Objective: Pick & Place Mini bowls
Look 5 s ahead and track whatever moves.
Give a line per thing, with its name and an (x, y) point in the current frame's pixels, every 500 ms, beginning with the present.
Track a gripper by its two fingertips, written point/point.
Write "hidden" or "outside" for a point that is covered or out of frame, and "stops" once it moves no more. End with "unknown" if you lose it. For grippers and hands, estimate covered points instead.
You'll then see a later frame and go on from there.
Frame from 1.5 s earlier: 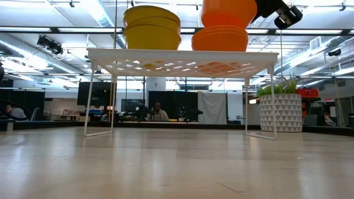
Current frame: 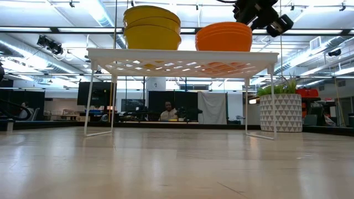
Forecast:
robot's right gripper: (239, 27)/(247, 34) (217, 11)/(219, 14) outside outside outside outside outside outside (278, 32)/(277, 33) (284, 35)/(283, 36) (282, 47)/(281, 47)

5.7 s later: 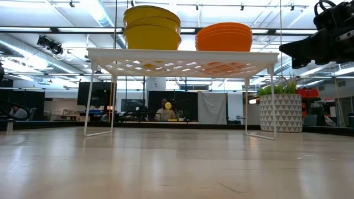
robot's left gripper: outside outside outside outside outside outside (55, 10)/(53, 9) (54, 33)/(53, 32) (57, 34)/(56, 33) (58, 31)/(56, 30) (58, 30)/(56, 29)

